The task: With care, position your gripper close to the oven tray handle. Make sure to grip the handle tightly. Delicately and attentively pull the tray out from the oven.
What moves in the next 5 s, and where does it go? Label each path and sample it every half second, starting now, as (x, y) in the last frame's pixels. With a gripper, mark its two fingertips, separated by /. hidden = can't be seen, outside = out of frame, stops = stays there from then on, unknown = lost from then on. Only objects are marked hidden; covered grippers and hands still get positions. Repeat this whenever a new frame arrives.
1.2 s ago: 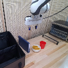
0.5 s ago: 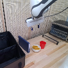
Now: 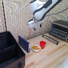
gripper: (40, 27)/(35, 30) (42, 26)/(37, 30) (44, 26)/(40, 30) (47, 27)/(43, 31) (49, 27)/(46, 31) (53, 28)/(49, 32) (55, 27)/(52, 32) (55, 28)/(53, 32) (57, 29)/(55, 33) (59, 29)/(56, 33) (58, 30)/(57, 32)

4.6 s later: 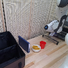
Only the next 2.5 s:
dark metal oven tray: (63, 31) (63, 31) (63, 31) (62, 31) (61, 32) (59, 33)
gripper: (59, 29)/(57, 33) (58, 30)/(58, 31) (58, 31)/(57, 31) (55, 31)/(55, 32) (53, 33)/(52, 33) (51, 33)/(51, 34)

